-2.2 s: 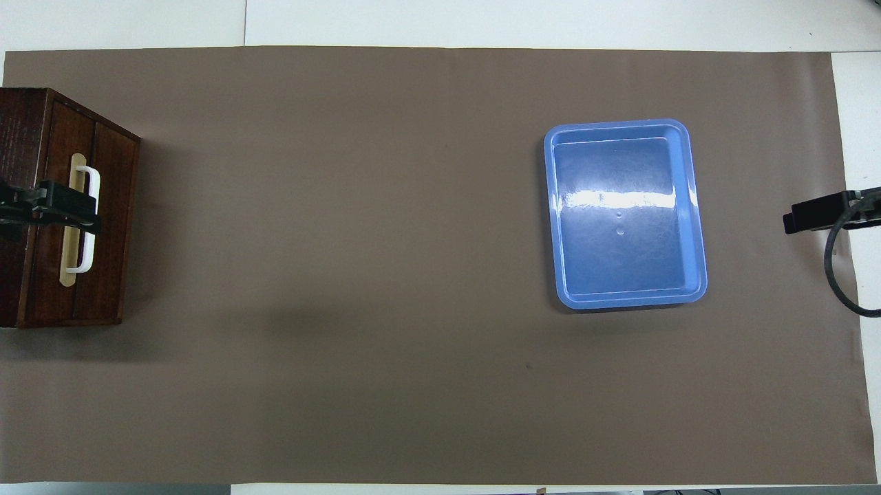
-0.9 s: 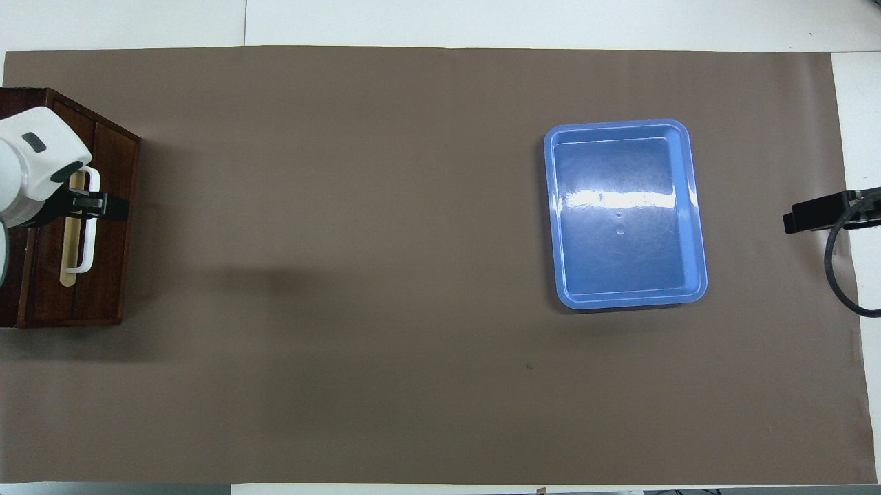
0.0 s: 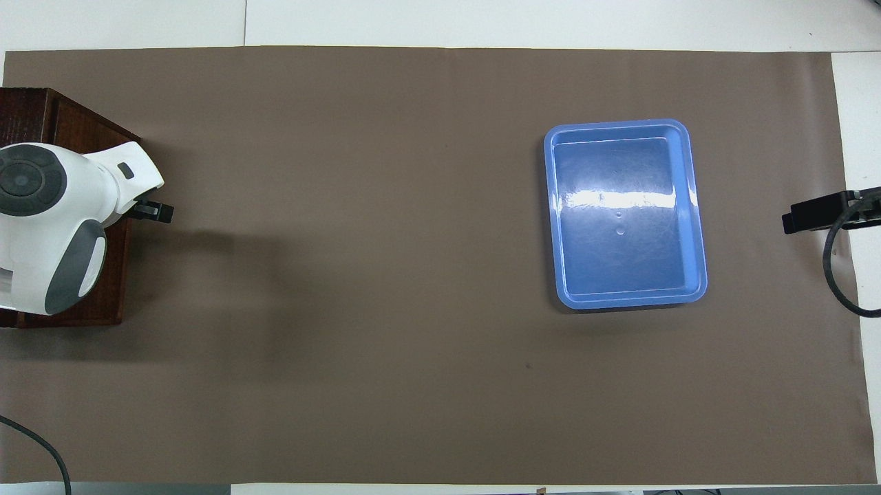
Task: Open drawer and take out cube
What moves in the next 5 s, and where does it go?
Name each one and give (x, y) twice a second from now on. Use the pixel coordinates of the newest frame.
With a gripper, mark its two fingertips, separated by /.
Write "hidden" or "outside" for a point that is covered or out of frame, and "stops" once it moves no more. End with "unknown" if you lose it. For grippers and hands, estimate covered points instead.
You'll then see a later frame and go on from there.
wooden drawer with white handle: (38, 213) (60, 213) (98, 213) stops
yellow cube: hidden hidden hidden hidden (116, 252) (116, 252) (116, 252) (116, 252) (113, 245) (78, 215) (124, 191)
robot's left gripper: (152, 211)/(92, 198) (188, 203)/(128, 195) (237, 205)/(179, 201) (244, 208)/(185, 205) (200, 167)/(136, 185) (79, 152)/(44, 209) (82, 197)/(74, 256) (103, 215)/(98, 271) (104, 224)/(103, 259) (39, 196)/(35, 234) (105, 175)/(110, 212)
robot's right gripper: (868, 217)/(790, 223) (868, 217)/(790, 223) (867, 217)/(790, 224) (865, 219)/(788, 225) (863, 219)/(786, 225) (863, 219)/(786, 225) (864, 219)/(787, 225) (865, 220)/(788, 226) (852, 236)/(775, 227) (784, 268)/(715, 239) (673, 277)/(630, 223)

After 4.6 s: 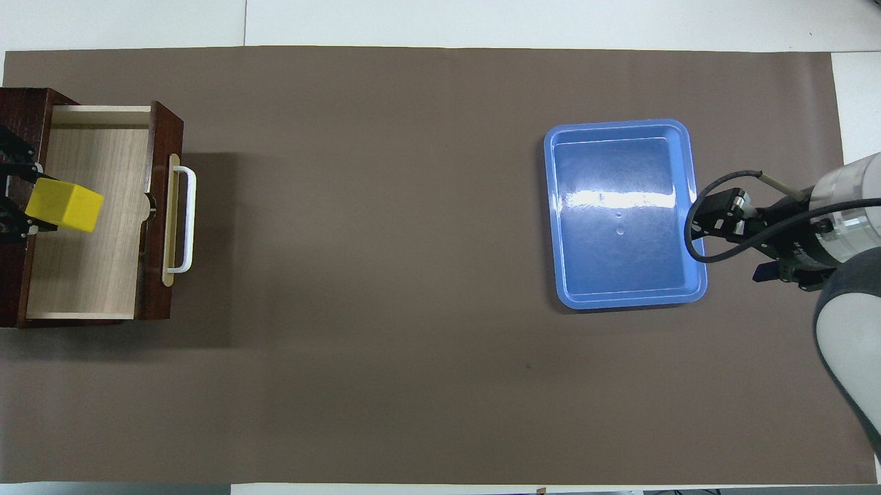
yellow cube: (65, 205) (149, 185) (252, 207) (325, 224) (372, 237) (404, 247) (414, 253) (412, 250) (409, 247) (410, 241) (412, 237)
robot's left gripper: (47, 186)/(44, 225) (137, 171)/(145, 207) (239, 185)/(249, 219) (309, 220)/(321, 254) (356, 228)/(371, 260) (381, 237)/(397, 269) (389, 242)/(404, 275) (387, 240)/(402, 273) (383, 238)/(399, 270) (381, 235)/(399, 274) (332, 207)/(359, 263)
robot's right gripper: (754, 271)/(691, 233) (627, 275)/(594, 217) (519, 270)/(500, 212) (491, 269)/(476, 209) (465, 275)/(455, 214) (437, 272)/(425, 213) (428, 271)/(415, 213) (425, 270)/(413, 218) (418, 267)/(410, 232) (418, 263)/(410, 228) (421, 257)/(413, 221)

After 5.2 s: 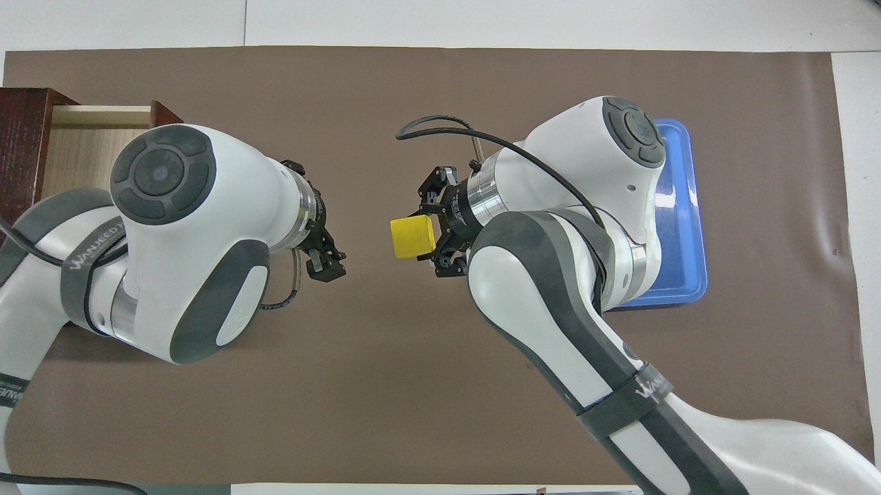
wooden drawer with white handle: (103, 213) (103, 213) (103, 213) (103, 213) (103, 213) (103, 213) (90, 213) (73, 213) (43, 213) stops
yellow cube: (413, 237) (416, 232) (422, 224) (442, 206) (465, 189) (476, 182) (480, 179) (490, 176) (550, 170) (628, 219) (641, 232)
robot's left gripper: (312, 197)/(336, 254) (281, 185)/(301, 243) (279, 192)/(297, 249) (279, 196)/(295, 253) (274, 207)/(282, 263) (195, 194)/(198, 250) (155, 195)/(152, 251) (95, 197)/(90, 254) (64, 201)/(56, 258) (58, 199)/(48, 257) (109, 195)/(87, 253)
robot's right gripper: (422, 256)/(414, 221) (423, 253)/(416, 218) (432, 242)/(426, 207) (445, 229)/(439, 193) (471, 210)/(467, 173) (478, 205)/(475, 168) (483, 204)/(479, 167) (496, 196)/(492, 160) (562, 197)/(557, 163) (631, 240)/(620, 211) (637, 250)/(627, 223)

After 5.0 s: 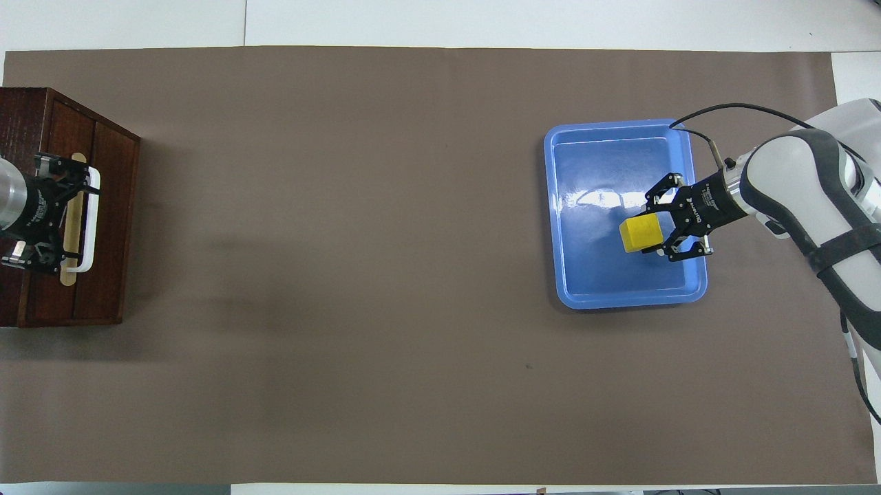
robot's left gripper: (111, 195)/(88, 253) (115, 216)/(65, 267) (114, 247)/(40, 278) (92, 268)/(11, 279) (97, 272)/(17, 274) (86, 273)/(6, 271) (91, 271)/(13, 269) (91, 271)/(12, 268) (53, 283)/outside (41, 289)/outside (53, 293)/outside
robot's right gripper: (637, 250)/(627, 223) (628, 253)/(619, 227) (632, 262)/(619, 221) (640, 257)/(625, 210) (677, 251)/(657, 197) (709, 248)/(669, 198) (774, 247)/(710, 222) (867, 204)/(788, 219) stops

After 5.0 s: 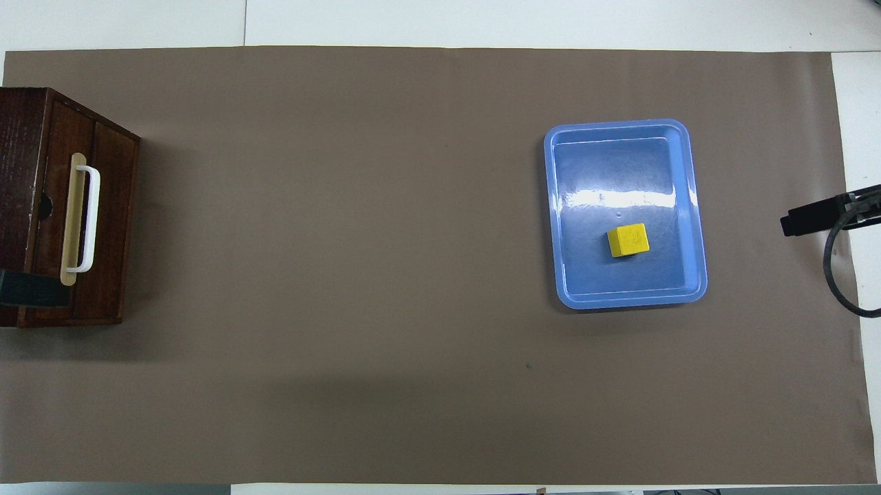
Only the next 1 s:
robot's left gripper: (54, 294)/outside (106, 295)/(30, 291) (100, 288)/(27, 287)

